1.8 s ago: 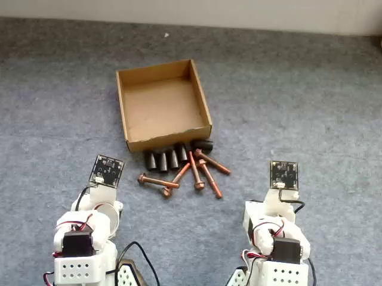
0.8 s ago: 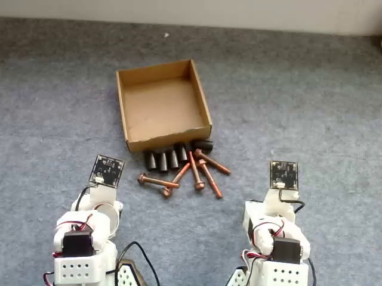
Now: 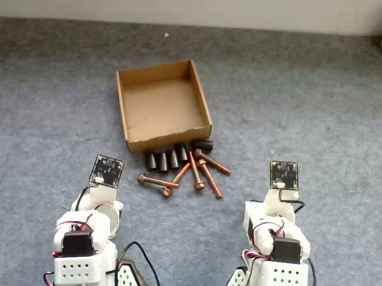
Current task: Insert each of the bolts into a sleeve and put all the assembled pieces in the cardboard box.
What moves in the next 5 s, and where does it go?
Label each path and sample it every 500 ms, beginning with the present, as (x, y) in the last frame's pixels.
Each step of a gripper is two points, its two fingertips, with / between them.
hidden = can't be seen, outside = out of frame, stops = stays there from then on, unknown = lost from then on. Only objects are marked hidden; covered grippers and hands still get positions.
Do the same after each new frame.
right gripper: (264, 204)/(270, 205) (266, 197)/(272, 198) (247, 179)/(253, 178) (223, 163)/(230, 161) (188, 159)/(200, 154) (180, 159)/(195, 151) (178, 159)/(191, 152) (181, 163)/(192, 156) (185, 169)/(200, 162) (181, 167)/(198, 158) (178, 161)/(191, 154)

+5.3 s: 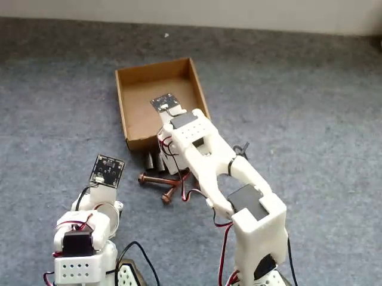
black sleeve: hidden hidden hidden hidden hidden (239, 185) (255, 178) (272, 173) (276, 174) stops
left gripper: (109, 206)/(115, 207) (109, 206)/(115, 207) (109, 206)/(115, 207) (109, 206)/(115, 207) (109, 205)/(115, 207) (108, 202)/(114, 204) (108, 181)/(114, 184) (126, 161)/(131, 166) (158, 164)/(165, 169) (181, 169)/(193, 175) (195, 172)/(211, 177)
right gripper: (178, 158)/(189, 153) (209, 164)/(220, 160) (233, 188)/(245, 184) (233, 191)/(244, 187) (233, 193)/(244, 189) (235, 189)/(247, 186) (249, 180)/(262, 180) (266, 174)/(278, 176) (270, 174)/(282, 178) stops

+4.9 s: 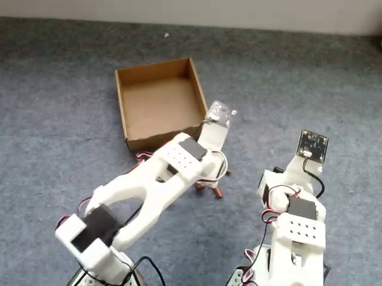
black sleeve: (277, 175) (277, 175) (277, 175) (277, 175) (260, 172) (235, 160) (205, 156) (182, 166) (175, 165) (172, 163) (173, 162)
copper bolt: (210, 178) (208, 177) (205, 175) hidden (183, 142) (175, 138) (164, 135) (157, 132) (163, 137) (165, 138) (168, 143)
copper bolt: (213, 162) (214, 160) (217, 157) stops
left gripper: (195, 171)/(211, 176) (198, 170)/(211, 175) (201, 167)/(210, 171) (191, 161)/(200, 164) (180, 144)/(191, 147) (171, 137)/(182, 140) (159, 132)/(172, 134) (152, 128)/(165, 129) (159, 134)/(172, 136) (159, 135)/(173, 137) (163, 139)/(175, 141)
right gripper: (271, 175)/(284, 178) (271, 175)/(284, 178) (271, 175)/(284, 178) (271, 175)/(284, 178) (254, 173)/(267, 174) (227, 162)/(242, 160) (196, 158)/(211, 153) (174, 170)/(188, 160) (169, 168)/(182, 156) (166, 166)/(178, 154) (167, 164)/(179, 151)

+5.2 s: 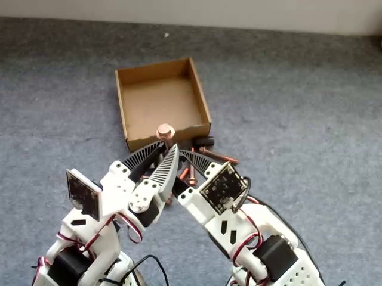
black sleeve: (174, 161) (181, 156) (188, 151) (190, 137) (178, 98) (181, 106) (185, 110) (189, 111) stops
copper bolt: (169, 145) (178, 146) (187, 146) (190, 137) (178, 98) (181, 106) (185, 110) (189, 111) stops
left gripper: (164, 141)/(177, 144) (140, 151)/(154, 148) (115, 162)/(131, 153) (95, 171)/(112, 158) (93, 173)/(109, 162) stops
right gripper: (168, 164)/(180, 150) (174, 160)/(187, 148) (181, 155)/(194, 146) (183, 142)/(197, 135) (171, 104)/(185, 99) (175, 112)/(189, 107) (172, 132)/(187, 125) (167, 155)/(182, 147) (165, 160)/(180, 153) (167, 158)/(179, 152) (181, 148)/(193, 142)

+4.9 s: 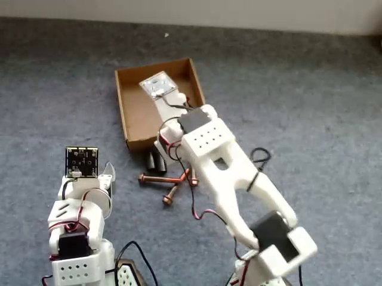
black sleeve: hidden hidden hidden hidden (240, 152) (240, 151) (240, 151) (240, 151) (240, 151) (238, 151) (231, 151)
copper bolt: (159, 179) (159, 179) (159, 179) (159, 179) (159, 179) (160, 177) (160, 177) (157, 180) (152, 176) (148, 157) (146, 146)
copper bolt: (176, 187) (176, 187) (176, 187) (176, 187) (176, 187) (176, 187) (177, 187) (177, 189) (172, 194) stops
left gripper: (93, 173)/(109, 162) (87, 170)/(101, 159) (103, 170)/(117, 159) (118, 170)/(133, 160) (132, 171)/(147, 161) (139, 177)/(153, 165) (145, 181)/(157, 169) (148, 178)/(154, 172) (144, 168)/(151, 163) (138, 147)/(148, 142) (137, 135)/(148, 131)
right gripper: (171, 148)/(183, 142) (220, 145)/(232, 144) (224, 147)/(237, 148) (229, 149)/(242, 153) (232, 151)/(247, 156) (232, 150)/(247, 155) (232, 150)/(247, 154) (232, 150)/(247, 154) (232, 149)/(247, 154) (230, 149)/(245, 154) (222, 150)/(238, 150)

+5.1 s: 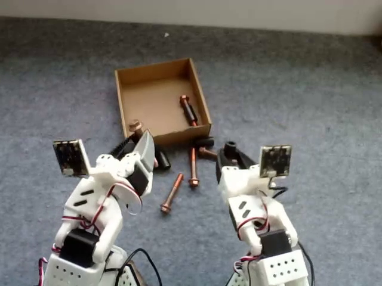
black sleeve: (230, 151) (200, 161) (186, 168) (184, 169) (183, 170) (183, 172) (182, 173) (183, 172) (186, 168) (198, 160) (207, 156)
copper bolt: (146, 144) (154, 143) (165, 145) (169, 147) (169, 147) (169, 147) (170, 148) (174, 155) (183, 164) (198, 160) (207, 155)
left gripper: (137, 133)/(147, 129) (145, 132)/(157, 128) (157, 135)/(169, 132) (161, 136)/(173, 134) (161, 136)/(174, 134) (161, 136)/(173, 134) (161, 137)/(173, 135) (166, 144)/(179, 143) (172, 158)/(188, 159) (165, 160)/(185, 165) (126, 146)/(131, 144)
right gripper: (221, 150)/(236, 150) (191, 162)/(206, 155) (177, 171)/(191, 160) (175, 172)/(189, 161) (174, 173)/(188, 162) (174, 175)/(187, 164) (174, 178)/(186, 165) (176, 176)/(187, 164) (178, 170)/(191, 160) (190, 161)/(205, 153) (198, 153)/(214, 150)

